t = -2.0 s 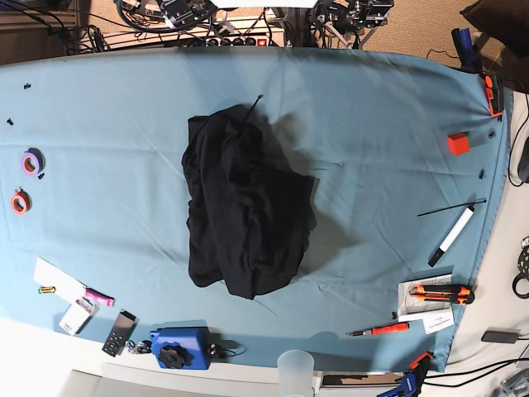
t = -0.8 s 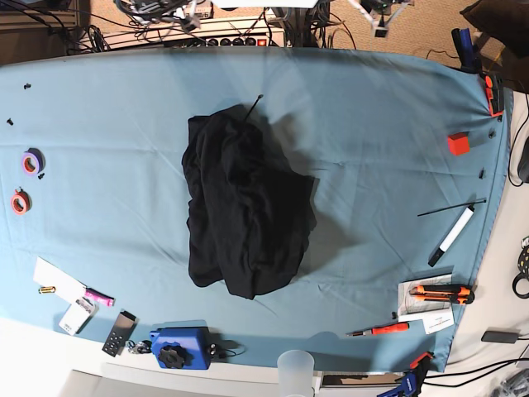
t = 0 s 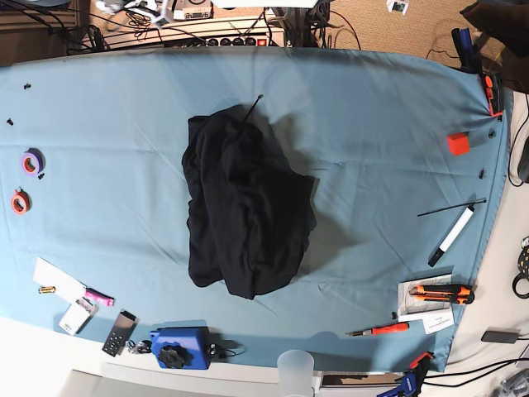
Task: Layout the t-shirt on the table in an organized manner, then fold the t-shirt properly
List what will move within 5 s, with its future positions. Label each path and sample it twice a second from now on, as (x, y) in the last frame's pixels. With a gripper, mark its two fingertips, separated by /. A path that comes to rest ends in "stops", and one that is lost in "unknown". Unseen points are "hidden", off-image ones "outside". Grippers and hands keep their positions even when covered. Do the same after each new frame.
black t-shirt: (246, 204) (246, 204) (246, 204) (246, 204) (246, 204) (246, 204) (246, 204) (246, 204) (231, 210) (210, 212) (190, 215)
robot's left gripper: outside outside (395, 14)/(394, 14) (392, 108)/(391, 108) (406, 142)/(383, 134) (409, 144)/(380, 133) (409, 144)/(379, 133) (409, 144)/(379, 133) (409, 144)/(379, 133) (387, 144)/(358, 129) (340, 183)/(312, 163)
robot's right gripper: outside outside (116, 53)/(116, 54) (105, 104)/(105, 104) (102, 118)/(85, 127) (205, 135)/(189, 152) (253, 142)/(234, 158) (245, 155)/(231, 164) (160, 252)/(158, 252) (52, 225)/(50, 224) (37, 244)/(35, 244)

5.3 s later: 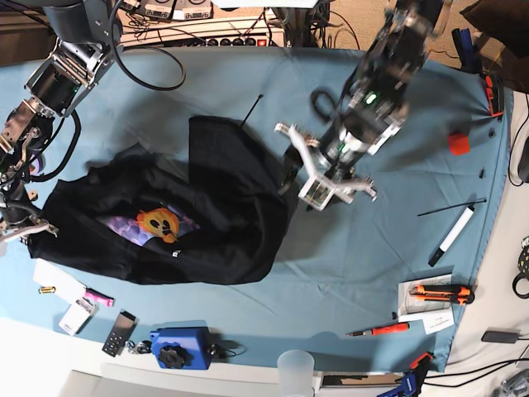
black t-shirt: (178, 216) (175, 215) (194, 218) (185, 285) (200, 287) (226, 257) (236, 248) stops
black zip tie: (246, 119) (246, 119) (254, 122) hidden hidden (398, 262) stops
robot's left gripper: (303, 210)/(277, 193) (284, 239)/(260, 226) (292, 258)/(290, 257) (330, 360)/(327, 359) (341, 351)/(339, 350) (324, 235)/(322, 234) (325, 202)/(304, 188) (324, 242)/(301, 226) (351, 248)/(326, 234) stops
robot's right gripper: (39, 238)/(38, 238) (43, 233)/(41, 233) (47, 230)/(46, 229) (27, 322)/(26, 321) (30, 342)/(28, 341) (88, 249)/(87, 248) (110, 203)/(98, 202) (88, 257)/(75, 257) (145, 242)/(129, 249) (155, 223)/(149, 227) (142, 251)/(142, 251)

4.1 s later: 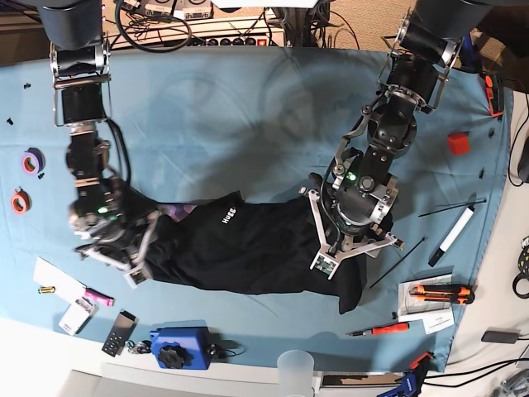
black t-shirt: (236, 246) (235, 246) (234, 246) (234, 246) (233, 245) (232, 242) (221, 232) (208, 212) (206, 205) (206, 204) (211, 207)
robot's left gripper: (351, 248)/(326, 234) (351, 249)/(326, 235) (350, 249)/(325, 235) (346, 247)/(322, 233) (345, 246)/(320, 233) (345, 245)/(320, 231) (321, 257)/(299, 239) (312, 267)/(291, 249) (308, 280)/(289, 265) (313, 257)/(311, 255) (315, 284)/(313, 283)
robot's right gripper: (148, 235)/(132, 243) (148, 227)/(148, 227) (143, 252)/(143, 252) (177, 229)/(161, 237) (157, 232)/(156, 233) (140, 260)/(139, 260) (121, 181)/(120, 181) (117, 102)/(116, 102) (115, 84)/(114, 84) (115, 84)/(114, 84) (113, 103)/(112, 103)

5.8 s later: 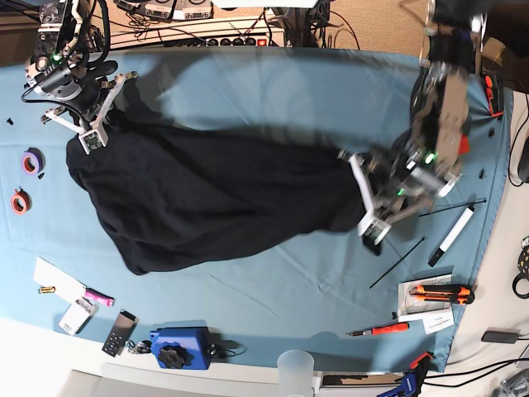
black t-shirt: (211, 194) (214, 193) (217, 192) (220, 191) (224, 192) (223, 193) (235, 198) (255, 218) (275, 241) (300, 281) (291, 273)
robot's left gripper: (360, 199)/(358, 198) (367, 235)/(344, 222) (345, 238)/(326, 223) (351, 211)/(338, 201) (339, 233)/(338, 233) (346, 237)/(345, 236) (400, 156)/(399, 155) (393, 188)/(391, 187) (384, 358)/(382, 358) outside outside
robot's right gripper: (113, 111)/(111, 111) (112, 111)/(111, 111) (112, 110)/(111, 110) (112, 109)/(111, 109) (113, 111)/(111, 111) (105, 117)/(103, 118) (91, 175)/(90, 175) (78, 238)/(77, 238) (48, 381)/(48, 381) outside (91, 349)/(90, 349)

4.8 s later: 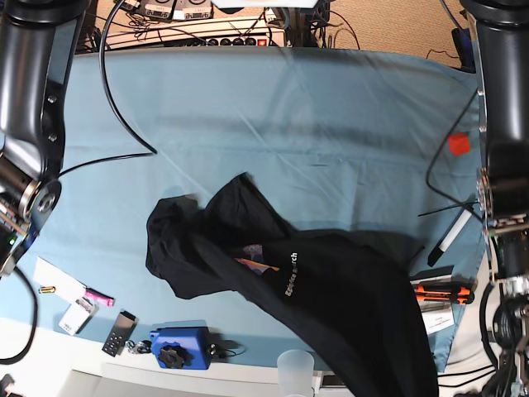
black t-shirt: (300, 280) (277, 262) (283, 261) (287, 261) (287, 261) (287, 261) (283, 256) (279, 250) (271, 232) (264, 219) (263, 219)
robot's left gripper: outside (403, 360)/(402, 360) (461, 332)/(460, 332) (461, 333)/(460, 333) (460, 336)/(459, 335) (459, 336)/(457, 335) (439, 334)/(438, 334) stops
robot's right gripper: outside (125, 272)/(116, 272) (166, 249)/(155, 248) (169, 231)/(168, 231) (151, 213)/(151, 213) (145, 231)/(127, 231) (189, 231)/(174, 231) (162, 214)/(161, 214) (146, 157)/(144, 158) (127, 196)/(113, 196) (146, 204)/(134, 202)

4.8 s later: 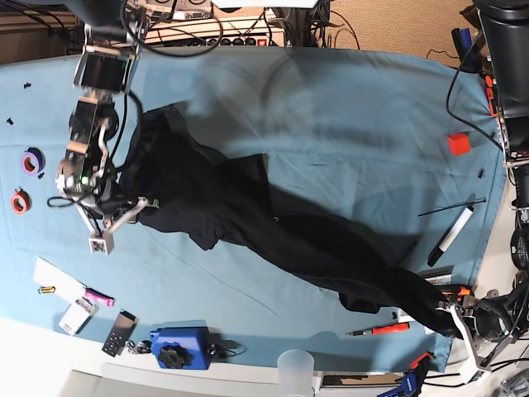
black t-shirt: (264, 219) (263, 219) (252, 222) (229, 225) (216, 261) (216, 312) (227, 313) (213, 286) (247, 262) (265, 228) (274, 194)
black zip tie: (452, 208) (452, 208) (452, 208) (452, 208) (452, 208) (452, 208) (452, 208) (452, 208) hidden hidden (455, 194)
robot's left gripper: (439, 334)/(438, 334) (429, 335)/(428, 335) (428, 335)/(426, 334) (397, 239)/(396, 239) (361, 314)/(360, 314) outside outside (429, 306)/(428, 305) (420, 219)/(418, 218) (435, 165)/(434, 164) (452, 122)/(451, 122)
robot's right gripper: (141, 210)/(128, 209) (148, 203)/(147, 203) (136, 249)/(135, 249) (67, 249)/(66, 249) (41, 299)/(41, 299) outside (35, 382)/(34, 381) (45, 365)/(44, 365) (102, 244)/(102, 244) (127, 143)/(127, 143) (117, 68)/(116, 69)

